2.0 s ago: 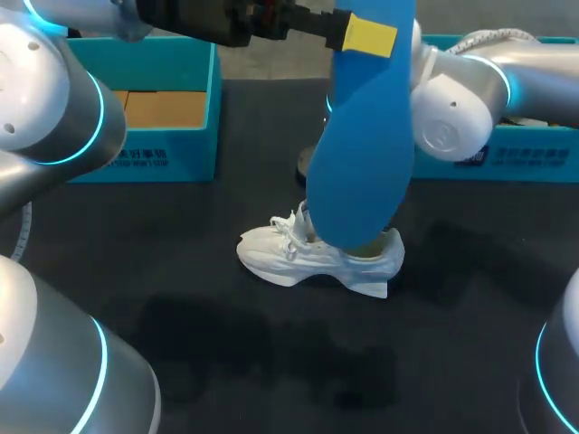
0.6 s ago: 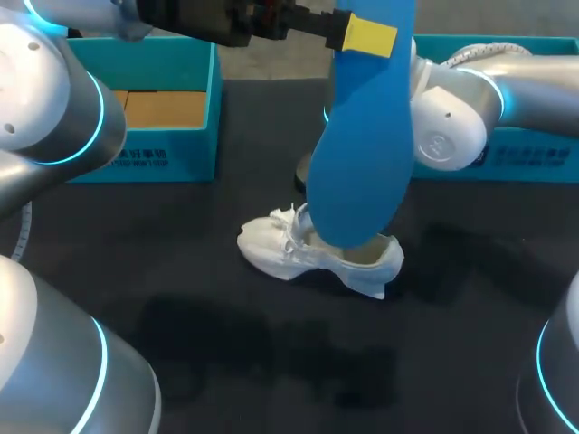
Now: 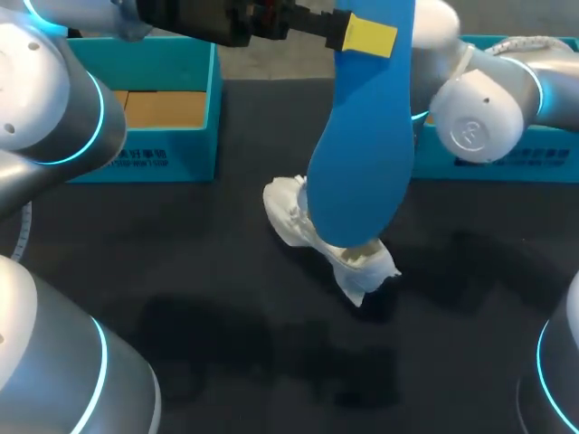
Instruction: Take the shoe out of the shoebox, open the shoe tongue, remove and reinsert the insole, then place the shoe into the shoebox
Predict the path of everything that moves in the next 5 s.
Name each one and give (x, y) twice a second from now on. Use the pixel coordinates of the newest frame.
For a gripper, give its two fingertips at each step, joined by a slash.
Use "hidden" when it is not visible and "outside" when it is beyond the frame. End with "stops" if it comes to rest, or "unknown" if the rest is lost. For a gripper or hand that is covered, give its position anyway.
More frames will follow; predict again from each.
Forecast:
white sneaker: (328, 238) (329, 244) (333, 244) (343, 254) (344, 259) (343, 261) stops
robot's right gripper: (350, 228)/(351, 227) (349, 233)/(350, 232) (349, 239)/(351, 239) (360, 252)/(362, 253) (361, 259)/(362, 259) (355, 262)/(360, 262) (337, 251)/(374, 255) (333, 236)/(376, 242) (345, 215)/(384, 226) (363, 182)/(393, 201) (376, 170)/(393, 195)

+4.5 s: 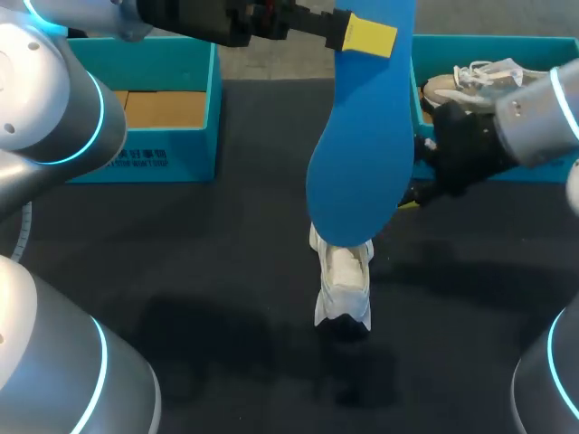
black and blue insole: (365, 114) (365, 114) (365, 114) (365, 114) (365, 114) (356, 82) (333, 27) (317, 29) (315, 20) (309, 58) (308, 97)
robot's left gripper: (394, 41)/(394, 41) (394, 41)/(394, 41) (394, 41)/(394, 41) (394, 41)/(394, 41) (394, 41)/(394, 41) (383, 19)/(383, 20) outside (331, 4)/(329, 8) (327, 18)/(326, 23) (323, 63)/(322, 67) (316, 106)/(316, 109)
robot's right gripper: (363, 182)/(393, 201) (376, 170)/(393, 195) (385, 150)/(393, 177) (395, 136)/(394, 167) stops

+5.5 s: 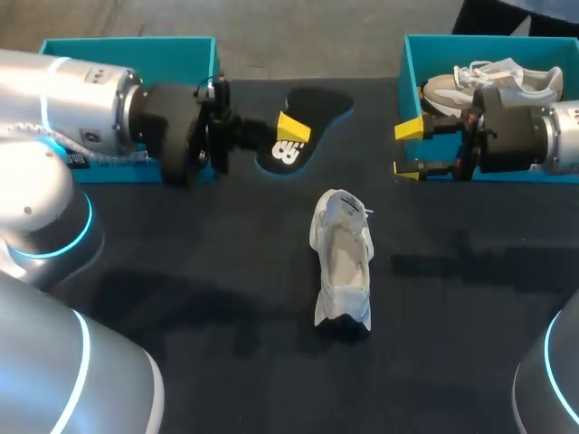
black and blue insole: (305, 128) (305, 126) (304, 140) (290, 152) (279, 159) stops
robot's left gripper: (308, 137)/(308, 140) (308, 141)/(308, 144) (303, 165)/(303, 167) (291, 175)/(291, 177) (282, 184)/(282, 185) stops
robot's right gripper: (395, 136)/(394, 167) (395, 136)/(394, 167) (395, 136)/(394, 167) (395, 136)/(394, 167) (395, 136)/(394, 167) (395, 136)/(394, 166) (392, 104)/(390, 142) (342, 98)/(344, 139) (306, 105)/(309, 131) (290, 116)/(293, 134) (286, 125)/(288, 132)

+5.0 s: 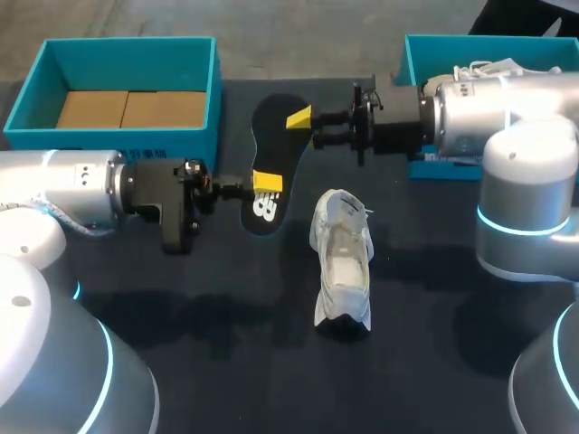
black and blue insole: (277, 161) (278, 161) (278, 161) (286, 164) (301, 175) (308, 179) stops
robot's left gripper: (281, 184)/(281, 185) (281, 184)/(281, 185) (281, 181)/(281, 188) (270, 174)/(269, 197) (236, 170)/(227, 196) (222, 123)/(198, 151) (235, 78)/(192, 97) (266, 72)/(212, 77) (289, 79)/(230, 73) (322, 81)/(263, 77) (337, 60)/(278, 66)
robot's right gripper: (286, 125)/(288, 132) (285, 130)/(285, 133) (285, 131)/(286, 133) (293, 132)/(294, 134) (310, 148)/(310, 150) (317, 153)/(317, 155) stops

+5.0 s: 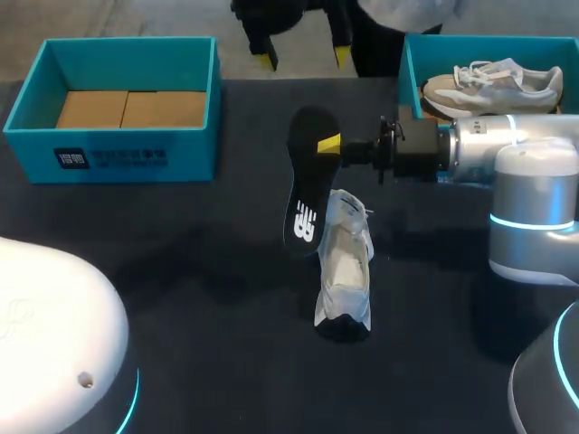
robot's left gripper: (337, 60)/(278, 66) (308, 65)/(253, 83) (287, 66)/(248, 98) (267, 75)/(251, 115) (240, 90)/(240, 130) (231, 118)/(235, 155) (236, 118)/(240, 155) (249, 124)/(255, 158) (274, 122)/(278, 155) (281, 129)/(284, 155) (291, 137)/(293, 152)

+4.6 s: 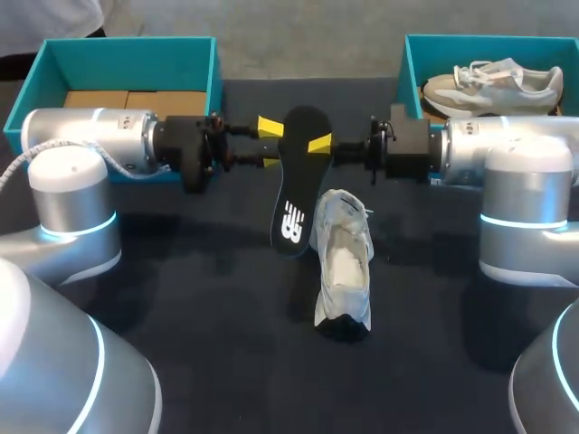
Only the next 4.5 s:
black and blue insole: (301, 177) (301, 177) (301, 177) (302, 177) (302, 177) (295, 189) (284, 217) (278, 235) (280, 243) (280, 243)
robot's left gripper: (283, 131)/(285, 152) (293, 138)/(295, 152) (296, 140)/(297, 152) (299, 146)/(299, 148) (300, 145)/(300, 147) (293, 154)/(294, 157) (279, 184)/(279, 186) (276, 201)/(276, 203) (279, 207)/(279, 210) (279, 208)/(279, 210)
robot's right gripper: (309, 148)/(309, 150) (308, 149)/(309, 150) (308, 149)/(309, 150) (309, 148)/(309, 150) (309, 137)/(311, 157) (333, 131)/(340, 166) (371, 150)/(383, 183) (402, 175)/(419, 206) (417, 193)/(438, 224) (420, 194)/(441, 225)

